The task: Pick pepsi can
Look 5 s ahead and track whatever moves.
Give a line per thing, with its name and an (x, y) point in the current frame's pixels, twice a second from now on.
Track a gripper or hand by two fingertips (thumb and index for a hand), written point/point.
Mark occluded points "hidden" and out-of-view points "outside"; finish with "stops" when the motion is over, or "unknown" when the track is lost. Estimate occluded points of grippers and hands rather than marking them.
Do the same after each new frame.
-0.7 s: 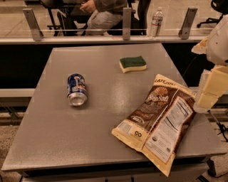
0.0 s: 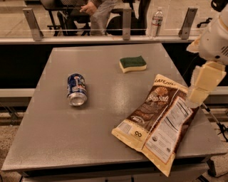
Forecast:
robot gripper: (190, 106)/(187, 49) (164, 97)/(172, 51) (139, 87)/(157, 53) (111, 80)/(141, 53) (91, 77)/(128, 53) (75, 78)/(119, 55) (68, 81)/(115, 58) (63, 84)/(111, 63) (58, 87)/(107, 68) (59, 91)/(104, 73) (66, 91)/(97, 79)
human hand: (81, 7)/(80, 11) (80, 8)/(80, 12) (80, 9)/(81, 13) (77, 8)/(79, 12) (73, 6)/(74, 10) (68, 5)/(70, 8) outside outside outside outside outside

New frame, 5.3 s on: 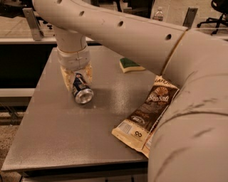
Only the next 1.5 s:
blue pepsi can: (81, 88) (82, 83) (82, 73) (83, 66)
robot gripper: (71, 91)/(90, 82) (71, 87)/(91, 77) (71, 77)/(91, 67) (72, 70)/(90, 60)

